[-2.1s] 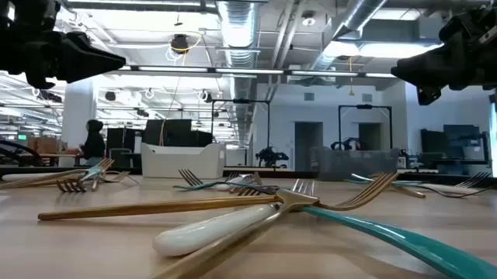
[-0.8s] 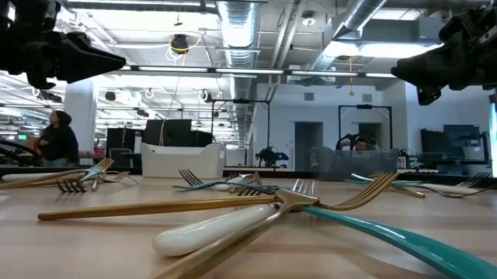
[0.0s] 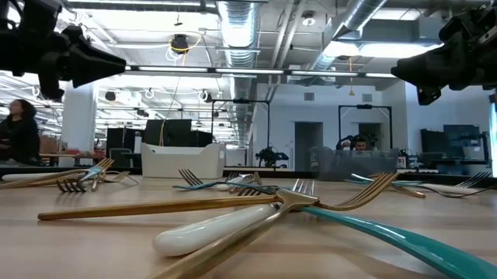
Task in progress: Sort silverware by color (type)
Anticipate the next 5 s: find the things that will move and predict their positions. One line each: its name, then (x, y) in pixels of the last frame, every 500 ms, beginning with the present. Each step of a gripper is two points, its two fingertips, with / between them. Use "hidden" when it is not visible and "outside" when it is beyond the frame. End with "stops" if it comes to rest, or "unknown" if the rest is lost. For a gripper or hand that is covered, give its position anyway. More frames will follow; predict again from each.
gold fork: (397, 187) (397, 187) (397, 187) (397, 187) (397, 187) (397, 187) (408, 187) (402, 168) (379, 142) (356, 122) (349, 136)
white-handled fork: (423, 186) (423, 186) (423, 186) (423, 186) (423, 186) (423, 186) (433, 187) (436, 179) (448, 178) (469, 187) (473, 189)
teal-handled fork: (423, 187) (423, 187) (423, 187) (423, 187) (423, 187) (423, 187) (426, 187) (420, 189) (404, 191) (384, 191) (381, 191)
teal-handled fork: (422, 183) (422, 183) (422, 183) (422, 183) (422, 183) (422, 183) (425, 183) (405, 177) (400, 179) (416, 189) (419, 191)
robot's left gripper: (125, 66)/(125, 71) (125, 69)/(125, 77) (125, 65)/(125, 75) (124, 63)/(121, 59) (124, 73)/(125, 68) (119, 82)/(123, 78) (118, 84)/(122, 82) stops
robot's right gripper: (399, 68)/(393, 76) (398, 50)/(392, 59) (396, 52)/(390, 60) (383, 88)/(385, 96) (381, 140)/(387, 146) (369, 154)/(378, 158) (376, 182)/(390, 184) (368, 165)/(369, 165) (325, 111)/(325, 111) (313, 97)/(313, 96) (308, 115)/(308, 115)

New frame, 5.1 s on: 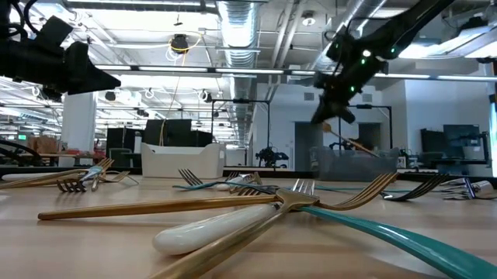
gold fork: (349, 140) (362, 169) stops
white-handled fork: (473, 189) (473, 189) (473, 189) (473, 189) (473, 189) (473, 189) (458, 188) (419, 185) (389, 182) (378, 183) (370, 184)
teal-handled fork: (419, 191) (419, 191) (419, 191) (419, 191) (419, 191) (419, 191) (419, 191) (413, 190) (401, 188) stops
robot's left gripper: (115, 86)/(120, 84) (115, 86)/(120, 85) (118, 84)/(122, 82) (123, 79)/(125, 74) (128, 96)/(128, 90) (133, 94)/(132, 88) (133, 94)/(133, 88) (133, 95)/(134, 88) (142, 93)/(143, 86) (142, 105)/(143, 99) (141, 106)/(143, 99)
robot's right gripper: (312, 125)/(312, 125) (317, 132)/(317, 131) (309, 124)/(312, 124) (288, 111)/(288, 114) (376, 143)/(372, 146) (482, 159)/(463, 157) outside/(478, 190) (453, 191)/(451, 190) (346, 147)/(346, 147) (365, 163)/(370, 161) (369, 182)/(379, 181)

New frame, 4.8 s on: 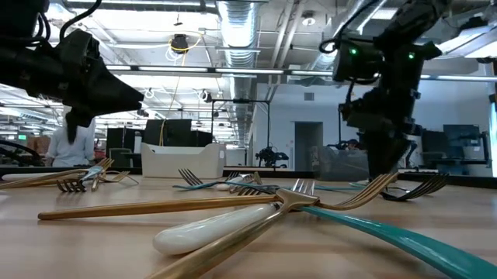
white-handled fork: (372, 184) (368, 184) (364, 183) (361, 181) (330, 156) (257, 96) (217, 74) (193, 86) (182, 109) (179, 133) hidden
robot's left gripper: (142, 106)/(143, 99) (141, 106)/(143, 99) (141, 106)/(143, 100) (141, 107)/(143, 101) (141, 106)/(143, 99) (168, 82)/(168, 76) (221, 61)/(226, 56) (206, 73)/(207, 74) (178, 116)/(178, 118) (188, 134)/(189, 139) (192, 118)/(195, 120)
robot's right gripper: (375, 178)/(386, 176) (363, 180)/(373, 181) (370, 179)/(359, 173) (366, 199)/(352, 193) (335, 162)/(335, 162) (233, 46)/(233, 46) (219, 18)/(219, 19) (222, 24)/(225, 31) (246, 63)/(255, 68) (263, 93)/(271, 93) (274, 108)/(278, 108)

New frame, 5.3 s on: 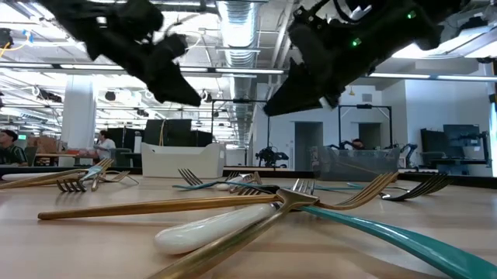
robot's left gripper: (201, 101)/(201, 96) (202, 72)/(196, 61) (201, 81)/(199, 72) (199, 88)/(199, 79) (180, 119)/(182, 115) (173, 131)/(177, 134) (183, 125)/(189, 125) (204, 91)/(209, 87) (193, 128)/(197, 125) (197, 124)/(201, 121) (198, 121)/(203, 117)
robot's right gripper: (264, 113)/(266, 115) (274, 108)/(276, 112) (330, 142)/(332, 144) (283, 120)/(293, 124) (276, 123)/(283, 127) (287, 133)/(294, 133) (279, 139)/(285, 139) (254, 107)/(259, 111) (297, 155)/(303, 156) (339, 168)/(344, 168) (301, 154)/(305, 157)

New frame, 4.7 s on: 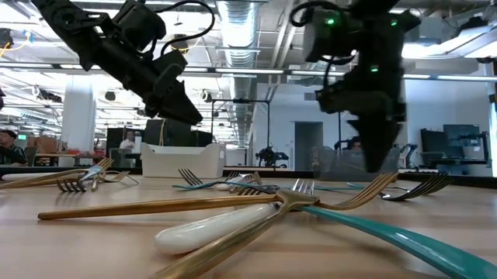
white-handled fork: (235, 183) (235, 183) (243, 182) (253, 182) stops
robot's left gripper: (196, 124)/(201, 121) (198, 122)/(203, 118) (188, 130)/(193, 129) (179, 137)/(185, 136) (179, 136)/(185, 136) (181, 132)/(187, 133) stops
robot's right gripper: (379, 172)/(383, 170) (235, 129)/(242, 135) (235, 180)/(244, 181) (269, 155)/(277, 154) (362, 162)/(368, 160) outside outside outside outside outside outside

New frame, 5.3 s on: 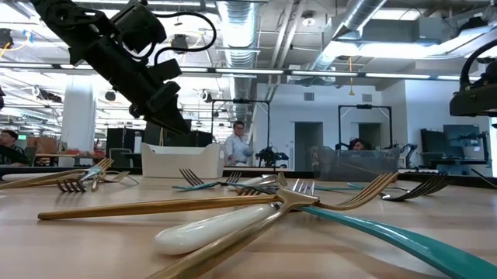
gold fork: (495, 186) (495, 186) (495, 186) (493, 193) (415, 158) (349, 122) (348, 141) (359, 167) stops
robot's left gripper: (182, 132)/(188, 133) (181, 133)/(187, 133) (180, 133)/(186, 134) (180, 133)/(186, 134) (178, 135)/(184, 136) (176, 138)/(182, 138) (160, 149)/(167, 150) (157, 151)/(164, 151) (146, 132)/(153, 131) (128, 130)/(131, 128) (151, 135)/(153, 135)
robot's right gripper: outside outside outside outside (382, 151)/(383, 151) (327, 109)/(328, 109) (332, 142)/(333, 141) (326, 132)/(334, 130) (290, 107)/(297, 110) (272, 75)/(276, 87) (272, 62)/(277, 74)

